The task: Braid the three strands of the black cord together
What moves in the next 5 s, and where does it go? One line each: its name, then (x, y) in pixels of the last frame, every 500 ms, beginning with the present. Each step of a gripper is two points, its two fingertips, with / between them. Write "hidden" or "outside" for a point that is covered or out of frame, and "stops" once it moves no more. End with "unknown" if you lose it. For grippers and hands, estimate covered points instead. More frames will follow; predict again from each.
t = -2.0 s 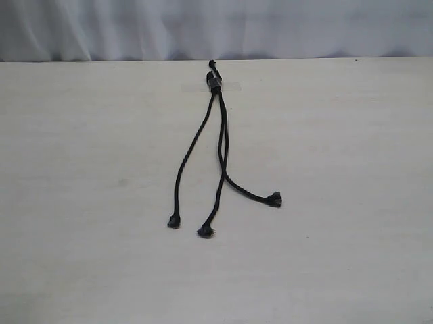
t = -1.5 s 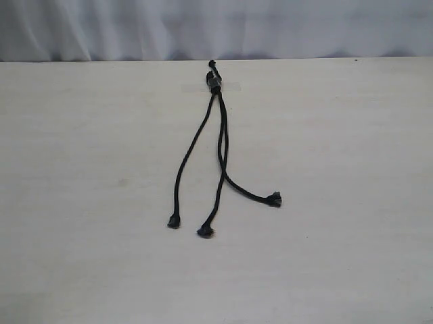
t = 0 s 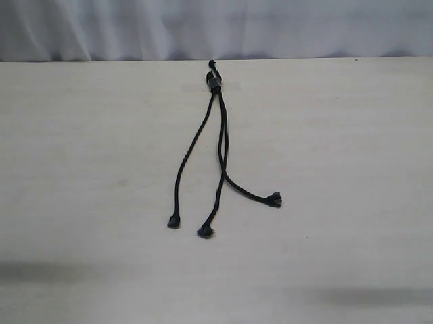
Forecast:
black three-strand cord: (216, 158) (216, 158) (216, 158) (216, 158) (210, 155) (201, 156) (199, 158) (202, 155) (213, 154) (219, 156) (220, 156)
robot's left gripper: outside (75, 147)/(76, 147) (85, 164)/(85, 164) (82, 167)/(82, 167) (81, 166)/(82, 166) (54, 142)/(54, 142) (54, 145)/(54, 145) (57, 146)/(57, 146) (65, 148)/(65, 148) (144, 180)/(144, 180) (192, 170)/(193, 170)
robot's right gripper: outside (326, 149)/(329, 148) (242, 189)/(259, 180) (234, 195)/(251, 185) (229, 180)/(232, 179) (151, 183)/(154, 182) (154, 190)/(180, 180) (190, 196)/(192, 194) (266, 168)/(268, 167) (265, 175)/(281, 174) (302, 136)/(329, 149)

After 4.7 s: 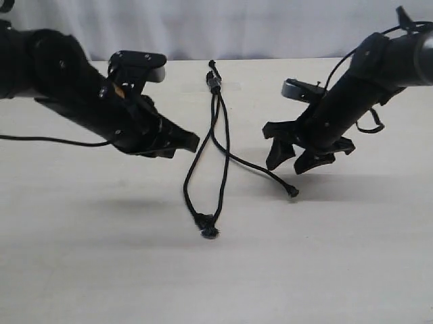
black three-strand cord: (220, 156) (220, 156) (220, 156) (218, 151) (212, 137) (203, 147) (200, 151) (200, 151) (200, 151) (211, 148) (217, 151)
robot's left gripper: (172, 154)/(172, 154) (214, 173)/(223, 178) (214, 195)/(233, 207) (219, 205)/(220, 205) (203, 140)/(204, 140) (144, 154)/(145, 155) (131, 150)/(154, 158) (54, 116)/(81, 114) (59, 115)/(86, 112) (122, 154)/(147, 150) (179, 202)/(199, 198)
robot's right gripper: (268, 166)/(295, 171) (306, 139)/(334, 152) (308, 146)/(335, 157) (308, 145)/(336, 156) (308, 145)/(336, 155) (308, 145)/(336, 155) (276, 153)/(304, 158) (152, 203)/(181, 184) (173, 218)/(181, 212) (239, 172)/(241, 171) (273, 186)/(274, 185)

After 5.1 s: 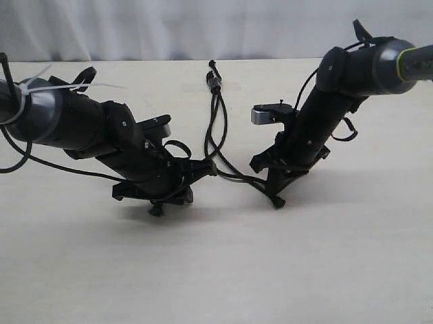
robot's left gripper: (184, 203)/(193, 201) (213, 223)/(213, 223) (216, 224)/(216, 224) (210, 177)/(210, 177) (183, 200)/(184, 200) (207, 221)/(208, 221) (96, 151)/(96, 151) outside outside outside outside
robot's right gripper: (269, 194)/(270, 194) (249, 226)/(251, 226) (245, 228)/(248, 228) (255, 200)/(273, 205) (271, 169)/(291, 173) (272, 165)/(291, 169) (350, 180)/(353, 179) outside outside outside outside

